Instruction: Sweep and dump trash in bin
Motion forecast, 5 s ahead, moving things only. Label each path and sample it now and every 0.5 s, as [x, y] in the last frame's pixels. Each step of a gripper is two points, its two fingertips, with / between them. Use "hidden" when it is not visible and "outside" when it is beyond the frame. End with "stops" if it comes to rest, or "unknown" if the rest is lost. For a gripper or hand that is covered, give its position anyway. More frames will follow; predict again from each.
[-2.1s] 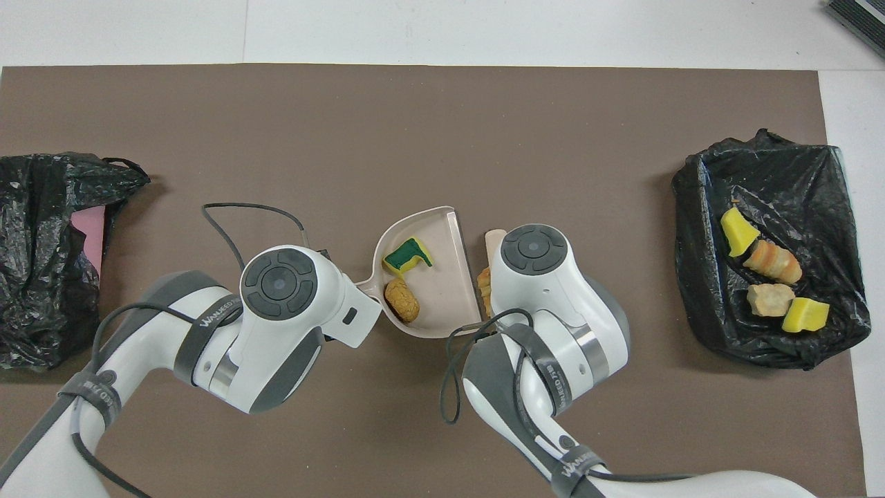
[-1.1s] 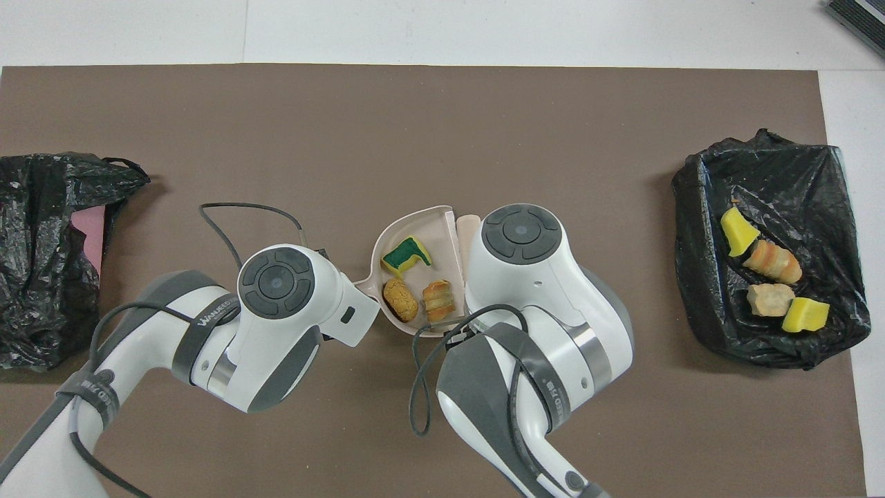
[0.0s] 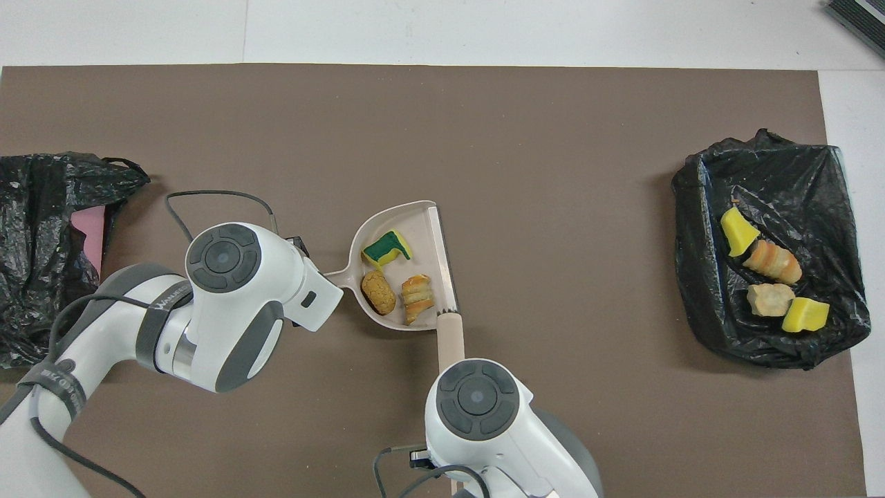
beige dustpan: [393, 268] [385, 266] [331, 238] [283, 226] [195, 192] [124, 201] [71, 217] [33, 239] [4, 256] hidden hidden
beige hand brush: [454, 397] [444, 415] [423, 433] stops
green and yellow sponge: [387, 248] [383, 245] [330, 219] [283, 206] [197, 172] [131, 181] [87, 192] hidden hidden hidden hidden
brown oval nugget: [378, 290] [372, 288] [320, 265] [271, 255] [185, 230] [118, 238] [73, 249] hidden hidden [6, 275] [4, 281]
striped croissant piece: [416, 297] [411, 295] [360, 269] [314, 259] [232, 232] [165, 242] [122, 253] hidden hidden [32, 300] [32, 300]
robot's left gripper: [310, 292]/[307, 275] [299, 284]/[297, 267] [244, 265]/[242, 248] [172, 251]/[170, 233] [97, 237]/[94, 217] [15, 247]/[13, 226] outside outside outside outside outside
robot's right gripper: [467, 466]/[451, 468] outside outside outside [447, 441]/[398, 436] [548, 323]/[491, 314] [681, 255]/[616, 243] [771, 256]/[689, 246] [794, 256]/[710, 245] [808, 252]/[724, 243] [823, 250]/[739, 241]

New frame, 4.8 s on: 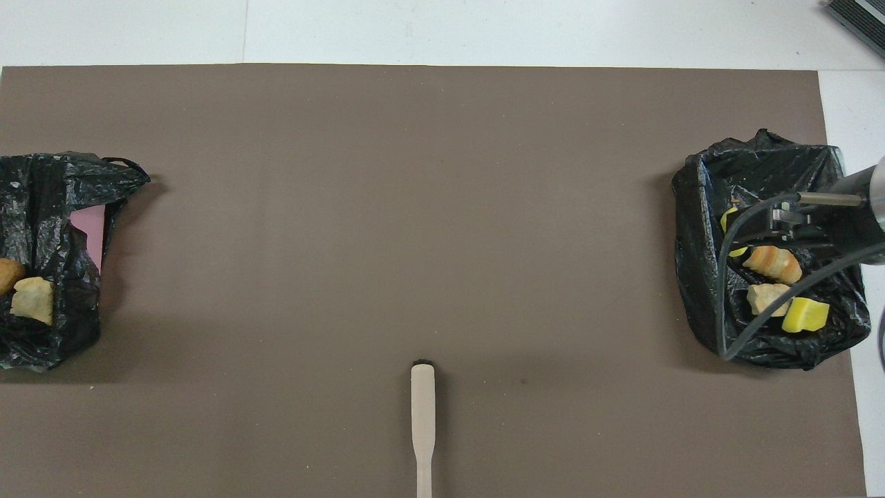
beige dustpan: hidden hidden hidden hidden hidden hidden [89, 214] [184, 199] [303, 197] [355, 203] [370, 207]
robot's left gripper: outside outside outside outside outside outside outside [125, 277]/[105, 266] [287, 275]/[268, 269] [383, 274]/[366, 273] [390, 266]/[351, 266]
robot's right gripper: [817, 251]/[732, 242] [834, 250]/[750, 239] stops

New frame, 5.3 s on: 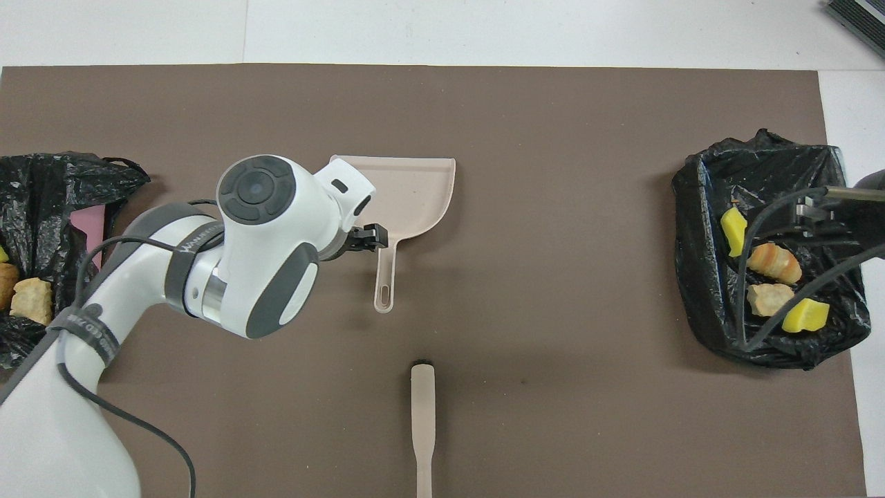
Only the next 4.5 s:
robot's left gripper: [349, 231]/[297, 238] [260, 205]/[203, 211] [155, 216]/[89, 215] [110, 236]/[36, 237] [102, 249]/[26, 249] [99, 249]/[23, 249] [101, 249]/[25, 249] [114, 250]/[37, 247] [104, 249]/[27, 248] [103, 245]/[25, 244]

